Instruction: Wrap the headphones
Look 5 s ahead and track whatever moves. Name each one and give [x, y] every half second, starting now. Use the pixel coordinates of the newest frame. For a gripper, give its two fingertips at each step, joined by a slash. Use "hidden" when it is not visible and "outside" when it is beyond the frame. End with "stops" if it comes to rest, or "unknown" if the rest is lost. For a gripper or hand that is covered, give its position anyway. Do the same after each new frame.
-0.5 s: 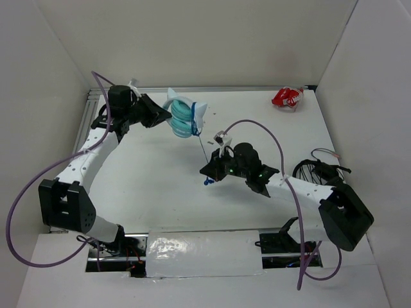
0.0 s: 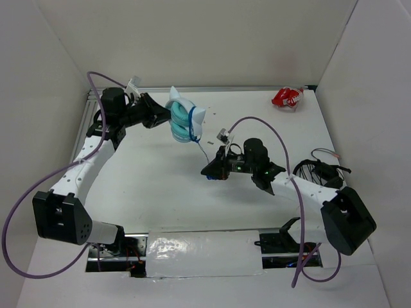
teal and white cat-ear headphones: [186, 118] [187, 129] [188, 140] [190, 151] [198, 151] [205, 151] [207, 149] [209, 150] [211, 148] [208, 128] [201, 111]
robot's left gripper: [174, 115]/[175, 114] [172, 113]/[173, 112] [183, 126]/[184, 127] [183, 134]/[184, 136] [189, 136]/[191, 137] [195, 136]/[197, 137] [197, 136]/[198, 137] [195, 134]/[197, 135] [194, 146]/[196, 146] [192, 124]/[194, 124] [187, 115]/[188, 114]
robot's right gripper: [201, 172]/[201, 170] [193, 172]/[193, 172] [205, 149]/[205, 149] [213, 163]/[213, 163] [210, 159]/[210, 159] [217, 156]/[217, 156] [218, 152]/[218, 152] [223, 147]/[223, 147] [226, 148]/[226, 148] [223, 114]/[223, 114] [210, 95]/[211, 96]

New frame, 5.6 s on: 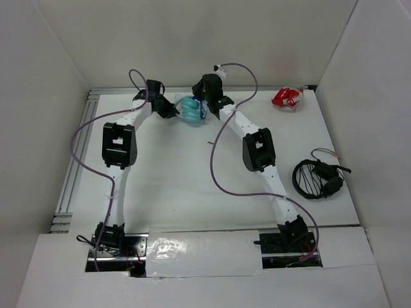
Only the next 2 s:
robot's left gripper: [177, 115]/[178, 113] [164, 118]/[170, 108] [159, 106]/[170, 92] [156, 132]/[170, 126] [146, 167]/[160, 165]
robot's right gripper: [192, 89]/[194, 89] [184, 89]/[192, 94] [187, 81]/[202, 89] [208, 80]/[226, 87] [248, 123]/[267, 131]

